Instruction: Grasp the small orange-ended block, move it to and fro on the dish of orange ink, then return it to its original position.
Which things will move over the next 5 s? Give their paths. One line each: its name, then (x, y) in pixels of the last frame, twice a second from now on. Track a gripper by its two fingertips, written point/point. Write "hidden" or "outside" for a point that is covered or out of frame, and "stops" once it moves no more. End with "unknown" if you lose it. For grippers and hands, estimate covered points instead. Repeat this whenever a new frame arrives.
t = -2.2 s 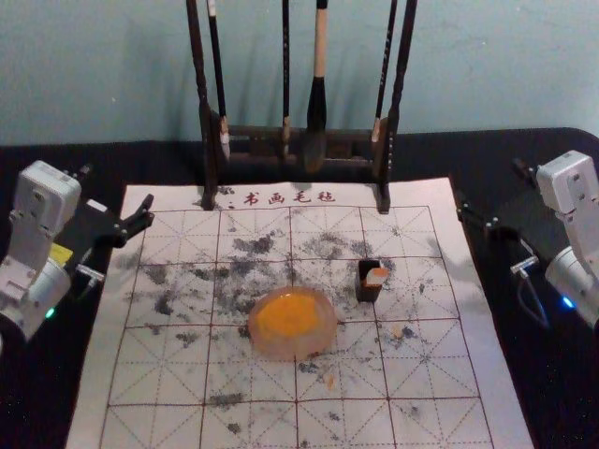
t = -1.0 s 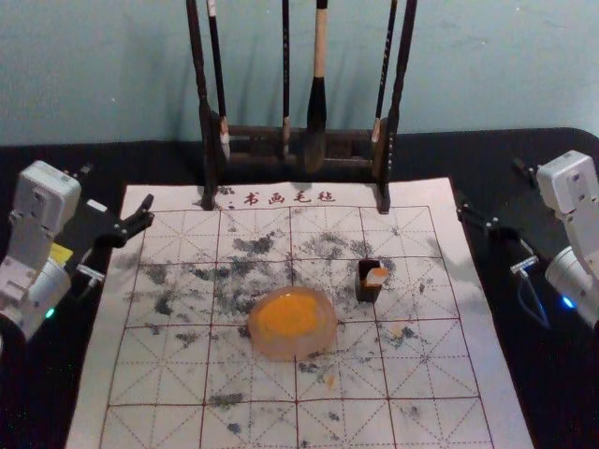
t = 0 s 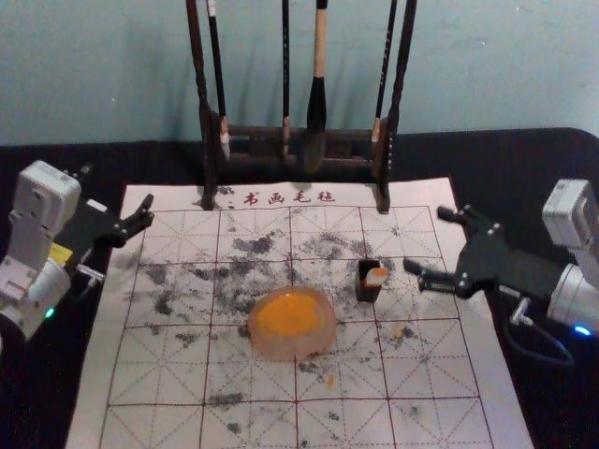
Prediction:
small orange-ended ink block: (374, 279) (374, 279) (374, 279) (374, 279) (374, 279) (374, 279) (376, 274) (375, 269) (379, 260) (353, 262) (319, 267)
robot's right gripper: (406, 258)/(439, 209) (383, 305)/(397, 244) (367, 295)/(377, 235) (363, 295)/(371, 236) (364, 295)/(372, 236) (364, 285)/(369, 244) (368, 271)/(369, 258) (367, 265)/(368, 256) (373, 255)/(374, 246) (355, 237)/(355, 227) (305, 249)/(305, 240)

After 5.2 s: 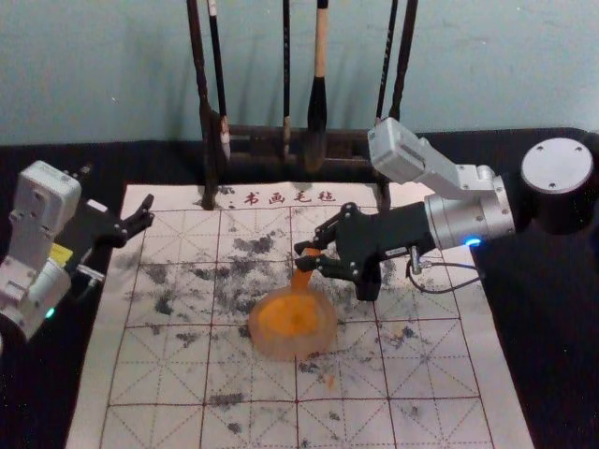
small orange-ended ink block: (305, 268) (297, 284) (295, 289) (301, 296) (308, 302) (311, 310) (296, 316) (279, 311) (271, 301) (282, 292) (295, 286)
robot's right gripper: (297, 259)/(296, 250) (288, 277)/(287, 268) (285, 280)/(283, 271) (292, 283)/(291, 274) (301, 291)/(300, 282) (304, 301)/(303, 292) (287, 311)/(285, 301) (269, 306)/(267, 296) (263, 294)/(261, 285) (275, 284)/(273, 275) (286, 280)/(285, 271)

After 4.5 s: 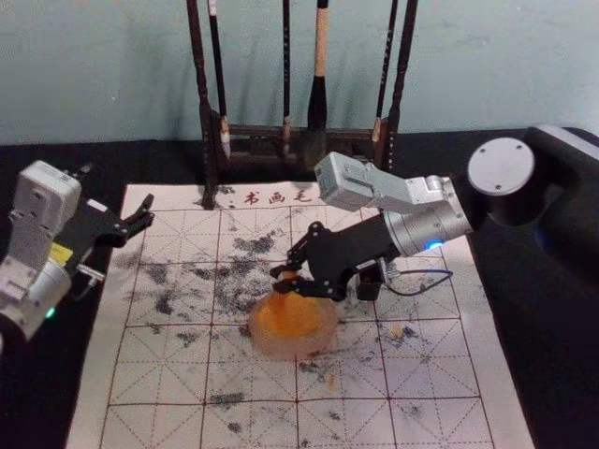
small orange-ended ink block: (282, 292) (295, 286) (302, 297) (309, 308) (293, 313) (281, 314) (277, 308) (281, 298) (291, 292) (300, 289) (307, 294)
robot's right gripper: (275, 284)/(273, 275) (286, 280)/(285, 271) (300, 285)/(299, 276) (302, 303)/(300, 293) (287, 311)/(285, 302) (272, 310)/(270, 301) (269, 302)/(267, 292) (274, 292)/(272, 283) (283, 288)/(280, 278) (294, 284)/(292, 275) (300, 289)/(298, 280)

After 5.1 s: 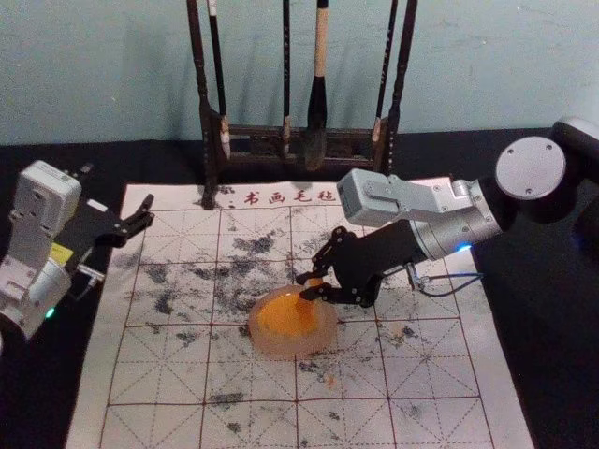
small orange-ended ink block: (308, 296) (304, 305) (299, 314) (285, 314) (278, 308) (277, 301) (285, 294) (292, 288) (296, 283) (320, 255) (361, 247)
robot's right gripper: (300, 291)/(298, 281) (301, 304)/(298, 294) (293, 313)/(290, 304) (276, 310)/(273, 301) (270, 304)/(267, 295) (271, 297)/(268, 288) (277, 290)/(275, 281) (284, 285)/(282, 275) (288, 280)/(285, 270) (312, 254)/(310, 244) (355, 244)/(354, 234)

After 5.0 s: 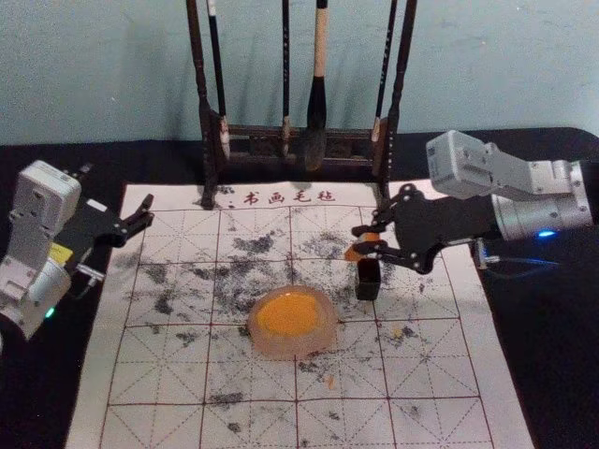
small orange-ended ink block: (361, 247) (377, 253) (380, 259) (377, 262) (374, 269) (373, 271) (373, 277) (374, 280) stops
robot's right gripper: (355, 244)/(354, 234) (372, 251)/(371, 241) (373, 254)/(372, 244) (370, 258)/(369, 249) (365, 268)/(364, 258) (363, 270)/(362, 261) (363, 273)/(362, 259) (362, 288)/(359, 245) (358, 287)/(356, 226) (369, 206)/(400, 150) (407, 190)/(462, 162)

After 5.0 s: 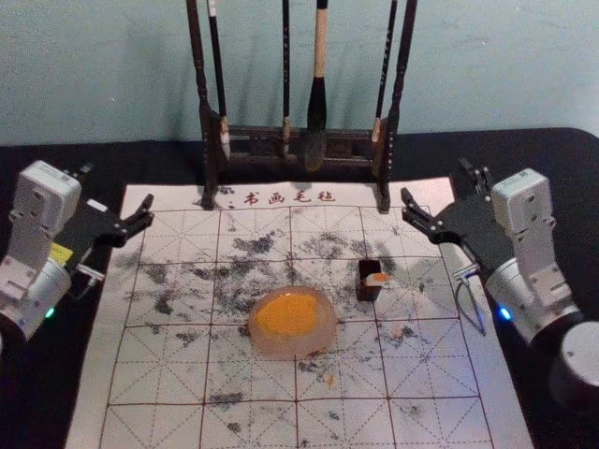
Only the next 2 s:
robot's right gripper: (407, 190)/(462, 162) (410, 214)/(464, 194) stops

